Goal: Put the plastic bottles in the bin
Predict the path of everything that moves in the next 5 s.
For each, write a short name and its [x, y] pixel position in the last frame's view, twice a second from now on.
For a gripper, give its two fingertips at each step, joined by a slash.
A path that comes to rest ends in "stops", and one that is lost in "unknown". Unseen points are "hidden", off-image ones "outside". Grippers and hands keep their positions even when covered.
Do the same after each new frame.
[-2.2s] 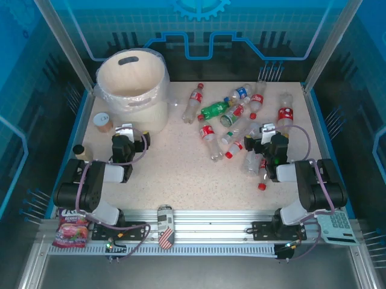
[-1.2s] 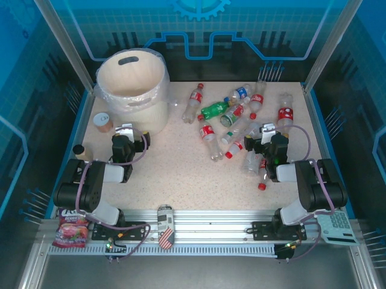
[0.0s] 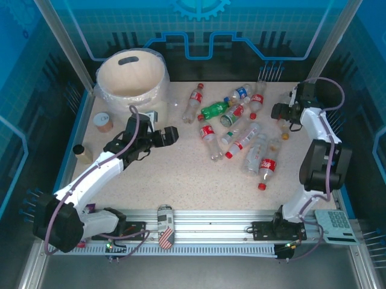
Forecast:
cola bottle with yellow cap: [285, 114] [285, 114] [285, 114] [273, 112] [244, 112] [228, 126] [212, 140] [206, 118] [163, 82] [120, 53] [132, 75]
robot's left gripper: [156, 136]/[175, 132] [160, 137]/[178, 132] [159, 136]/[177, 131] [166, 130]/[182, 123] [183, 124]/[196, 116] [201, 128]/[213, 121] [203, 126]/[210, 120] [200, 114]/[208, 109] [158, 51]/[167, 47] [98, 35]/[112, 30] [122, 62]/[134, 60]
robot's right gripper: [276, 114]/[295, 119] [276, 119]/[294, 123] [275, 123]/[289, 126] [282, 111]/[296, 114] [226, 138]/[237, 135] [208, 153]/[217, 149] [207, 152]/[217, 147] [218, 144]/[232, 139] [229, 150]/[245, 147] [229, 152]/[245, 149] [230, 153]/[247, 151]

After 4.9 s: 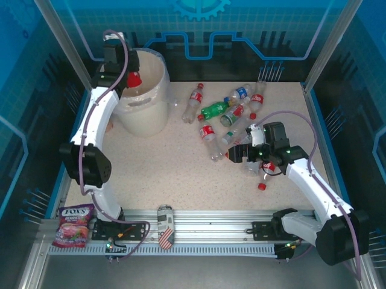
cola bottle with yellow cap: [130, 72] [138, 86] [139, 92] hidden [139, 93] [139, 93] [139, 93] [139, 93] [139, 93] [139, 93] hidden
large cola bottle with red cap: [269, 163] [269, 163] [269, 163] [269, 163] [269, 163] [270, 163] [271, 163] [270, 150] [259, 141] [226, 147] [203, 134]
robot's left gripper: [119, 57]/[131, 55] [133, 77]/[143, 75] [134, 84]/[144, 83] [130, 87]/[149, 85] [110, 64]/[136, 62] [152, 116]/[175, 119] [167, 143]/[187, 140] [175, 142]/[192, 136] [190, 138]/[204, 132] [203, 135]/[213, 127] [209, 133]/[213, 129]
robot's right gripper: [230, 153]/[247, 151] [231, 153]/[249, 151] [239, 152]/[258, 151] [257, 151]/[279, 154] [263, 160]/[281, 165] [262, 165]/[279, 170] [260, 167]/[280, 174] [269, 160]/[280, 164] [235, 149]/[243, 148] [211, 155]/[217, 153] [208, 156]/[217, 152]

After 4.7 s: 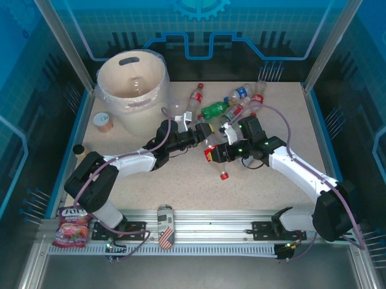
large cola bottle with red cap: [212, 150] [197, 124] [182, 97] [167, 71] [118, 54] [124, 75] [137, 85] [142, 89] [144, 89] [146, 88] [149, 84]
robot's left gripper: [207, 134]/[214, 129] [208, 133]/[212, 130] [204, 115]/[209, 113] [156, 53]/[164, 50] [100, 35]/[109, 30] [117, 65]/[125, 61] [137, 77]/[146, 75] [140, 85]/[149, 84] [139, 87]/[156, 85] [135, 85]/[154, 83] [122, 80]/[145, 78]
robot's right gripper: [210, 156]/[216, 153] [208, 156]/[221, 151] [237, 143]/[254, 145] [241, 147]/[259, 150] [240, 146]/[258, 150] [240, 148]/[257, 151] [240, 148]/[257, 152] [241, 147]/[258, 152] [242, 147]/[260, 152] [248, 149]/[267, 155] [249, 150]/[269, 158]

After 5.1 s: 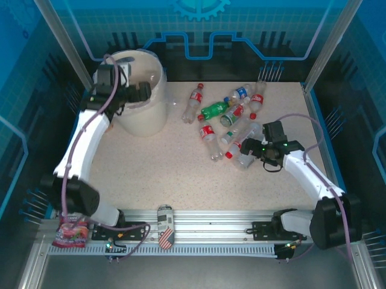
clear bottle with white label: [251, 152] [249, 151] [247, 149] [246, 145] [233, 148] [213, 151] [211, 150] [212, 149] [213, 146] [185, 94] [126, 59]
cola bottle with red cap: [194, 104] [194, 104] [192, 103] [183, 100] [180, 98] [183, 99] stops
cola bottle with red cap: [210, 139] [210, 139] [206, 140] [184, 142] [168, 144] [162, 144] stops
green plastic bottle: [215, 110] [215, 110] [212, 108] [200, 100] [194, 96] [198, 97] [203, 98] stops
bottle with red and green label: [234, 113] [234, 113] [232, 112] [227, 110] stops
clear bottle with green neck band: [236, 129] [236, 129] [232, 128] [224, 127] [221, 125] stops
slim clear bottle with red cap: [244, 139] [244, 139] [239, 138] [231, 140] [227, 140] stops
robot's left gripper: [123, 91]/[146, 89] [131, 111]/[155, 111] [158, 143]/[176, 140] [179, 146]/[195, 140] [193, 136]/[207, 130] [205, 141]/[218, 135] [210, 141]/[218, 136] [211, 143]/[219, 138] [213, 134]/[222, 131] [182, 73]/[192, 70] [111, 45]/[123, 38]
robot's right gripper: [245, 149]/[265, 157] [238, 153]/[257, 160] [238, 156]/[252, 161] [244, 158]/[255, 161] [227, 158]/[236, 156] [211, 164]/[218, 158] [209, 161]/[215, 156] [207, 162]/[219, 152] [227, 150]/[244, 142] [234, 151]/[253, 147] [235, 155]/[253, 151]

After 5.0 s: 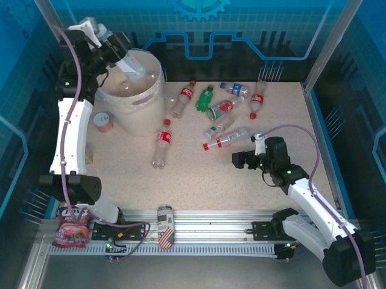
clear bottle with white label: [125, 59] [129, 69] [132, 79] [134, 87] [136, 89] stops
robot's left gripper: [112, 45]/[124, 38] [115, 64]/[128, 61] [128, 79]/[141, 78] [134, 88]/[146, 88] [132, 89]/[148, 89] [126, 83]/[146, 84] [94, 62]/[122, 63] [140, 123]/[163, 125] [167, 160]/[187, 160] [173, 155]/[192, 154] [173, 155]/[192, 154]
robot's right gripper: [235, 155]/[253, 151] [234, 156]/[253, 153] [234, 157]/[253, 154] [234, 157]/[253, 154] [234, 157]/[253, 154] [236, 154]/[255, 152] [239, 151]/[258, 151] [254, 126]/[272, 131] [250, 104]/[268, 109] [248, 103]/[265, 107] [253, 109]/[265, 112]

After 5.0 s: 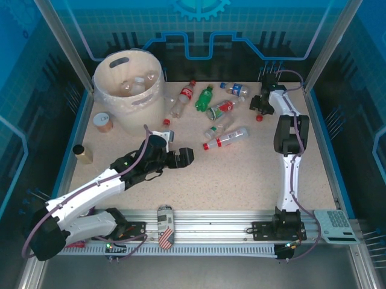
cola bottle with red cap: [264, 101] [268, 108] [262, 119] [232, 144] [223, 146] [222, 145] [220, 143] [210, 122] [176, 73] [161, 77] [146, 80]
robot's left gripper: [173, 155]/[192, 154] [183, 150]/[201, 149] [194, 138]/[210, 133] [206, 133]/[219, 125] [216, 135]/[227, 127] [218, 133]/[225, 129] [216, 132]/[222, 128] [211, 104]/[217, 101] [150, 49]/[157, 45] [96, 44]/[103, 40] [114, 63]/[122, 61]
robot's right gripper: [253, 109]/[265, 112] [263, 115]/[274, 118] [250, 132]/[261, 134] [225, 156]/[234, 156] [216, 159]/[225, 158] [214, 158]/[223, 157] [214, 156]/[230, 152] [233, 147]/[251, 150] [234, 151]/[251, 154] stops

